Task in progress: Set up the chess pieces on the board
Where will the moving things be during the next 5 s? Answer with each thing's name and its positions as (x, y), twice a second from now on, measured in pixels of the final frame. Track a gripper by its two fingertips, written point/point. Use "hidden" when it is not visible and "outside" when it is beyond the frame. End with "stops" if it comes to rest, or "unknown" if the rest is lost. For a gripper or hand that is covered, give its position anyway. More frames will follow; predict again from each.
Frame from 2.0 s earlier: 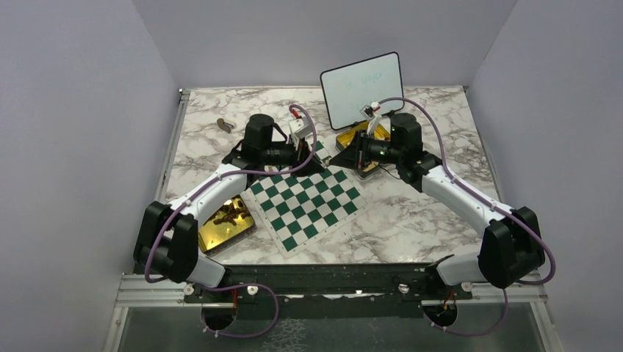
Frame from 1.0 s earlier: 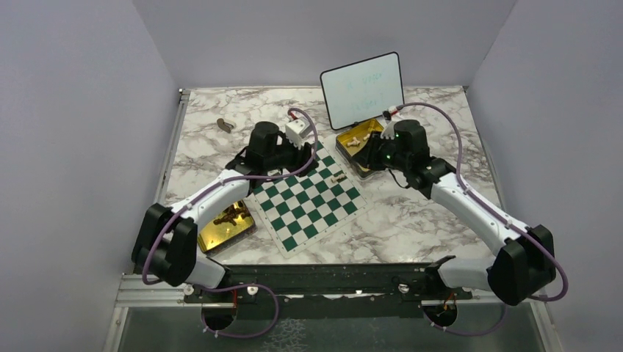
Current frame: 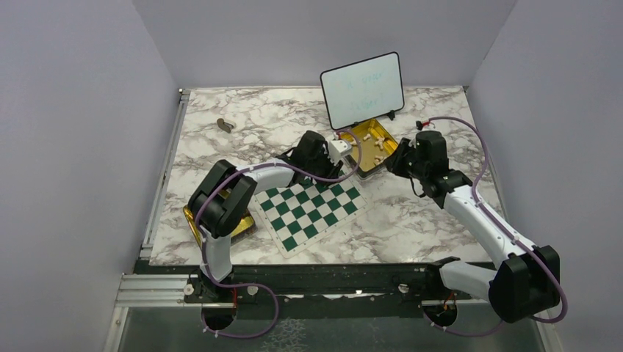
cream chess piece: hidden hidden hidden hidden (346, 176) (346, 176) (346, 176) hidden hidden (301, 153) hidden
robot's left gripper: (335, 176)/(338, 180) (336, 179)/(339, 184) (336, 181)/(338, 183) (339, 174)/(340, 176) (342, 175)/(343, 177) (342, 177)/(343, 180) (342, 177)/(343, 180) (331, 166)/(340, 180) (291, 163)/(315, 179) (243, 168)/(272, 173) (214, 164)/(247, 164)
robot's right gripper: (386, 161)/(390, 162) (385, 163)/(389, 164) (374, 164)/(379, 165) (355, 174)/(358, 175) (349, 173)/(353, 176) (347, 171)/(350, 173) (347, 172)/(349, 174) (348, 158)/(350, 159) (334, 134)/(336, 134) (292, 141)/(295, 140) (289, 150)/(292, 148)

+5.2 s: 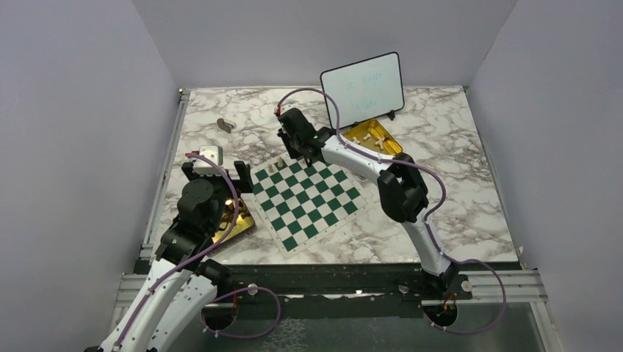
robot's left gripper: (214, 165)/(247, 164) (215, 165)/(248, 164) (215, 165)/(248, 164) (215, 165)/(248, 164) (216, 165)/(249, 164) (237, 167)/(267, 170) (247, 165)/(276, 173) (246, 165)/(275, 173) (246, 165)/(275, 173) (246, 164)/(275, 173) (257, 166)/(282, 174)
robot's right gripper: (290, 151)/(293, 150) (290, 153)/(292, 152) (288, 157)/(290, 155) (284, 156)/(291, 152) (292, 145)/(300, 141) (347, 134)/(354, 132) (382, 142)/(388, 141) (380, 146)/(386, 145) (381, 145)/(383, 145) (379, 140)/(381, 140) (361, 144)/(363, 144)

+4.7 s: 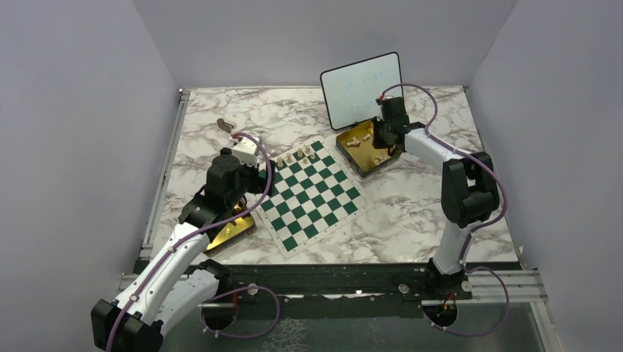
robot's left gripper: (246, 164)/(275, 172) (273, 164)/(292, 175) (301, 165)/(308, 188) (326, 173)/(324, 196) (330, 181)/(326, 200) (330, 184)/(328, 192) (333, 181)/(334, 185) (335, 174)/(337, 177) (332, 171)/(334, 174) stops
robot's right gripper: (375, 143)/(377, 143) (355, 147)/(356, 147) (344, 170)/(345, 171) (330, 185)/(331, 185) (327, 188)/(327, 188) (326, 188)/(327, 189) (331, 182)/(333, 182) (334, 169)/(336, 170) (334, 169)/(338, 169) (331, 169)/(334, 170) (331, 171)/(332, 171)

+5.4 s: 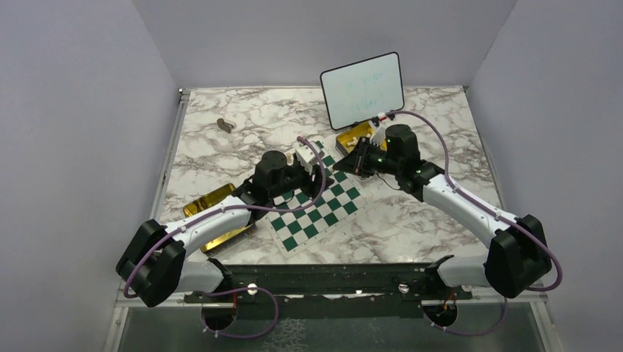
robot's left gripper: (325, 169)/(334, 180) (304, 168)/(325, 186) (262, 163)/(288, 169) (257, 163)/(284, 171) stops
robot's right gripper: (335, 166)/(336, 166) (338, 149)/(340, 149) (324, 150)/(326, 150) (323, 149)/(325, 148) (323, 150)/(325, 150) (321, 152)/(323, 151) (320, 152)/(323, 151) (319, 151)/(324, 150) (318, 140)/(326, 137) (343, 130)/(350, 128) (367, 135)/(374, 132)

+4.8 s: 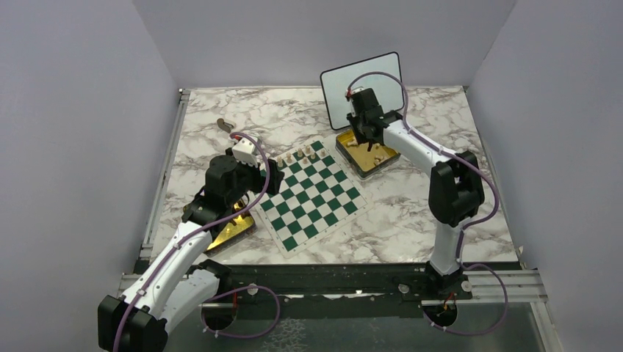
robot's left gripper: (257, 164)/(283, 172) (257, 164)/(283, 172) (257, 164)/(283, 172) (257, 165)/(284, 173) (258, 165)/(284, 173) (260, 166)/(285, 175) (261, 167)/(285, 175) (287, 166)/(301, 182) (311, 170)/(313, 196) (328, 179)/(325, 200) (329, 184)/(327, 197)
robot's right gripper: (362, 137)/(368, 134) (370, 134)/(376, 132) (374, 139)/(380, 138) (379, 145)/(384, 145) (378, 143)/(385, 144) (379, 143)/(382, 144) (375, 140)/(378, 141) (354, 162)/(356, 161) (336, 189)/(337, 189) (329, 191)/(329, 191) (326, 190)/(327, 190)

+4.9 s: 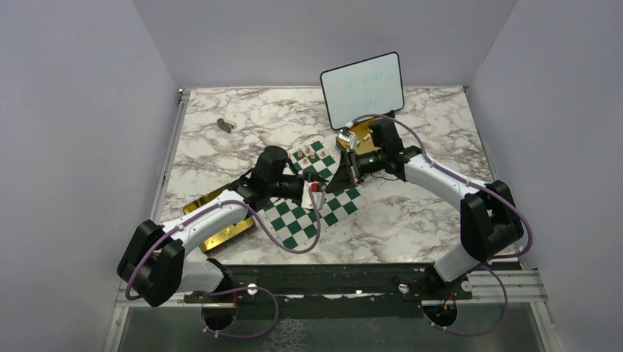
robot's left gripper: (330, 183)/(327, 198) (330, 186)/(329, 191) (327, 178)/(328, 182) (324, 172)/(326, 176) (323, 174)/(325, 177) (321, 174)/(324, 176) (321, 173)/(324, 175) (310, 175)/(320, 183) (276, 168)/(300, 184) (237, 160)/(268, 170) (222, 161)/(255, 167)
robot's right gripper: (326, 190)/(327, 191) (326, 189)/(327, 189) (329, 173)/(332, 173) (326, 167)/(331, 166) (319, 170)/(323, 169) (318, 170)/(322, 169) (318, 169)/(319, 169) (322, 161)/(323, 161) (316, 156)/(317, 156) (296, 158)/(297, 157) (293, 159)/(294, 158)

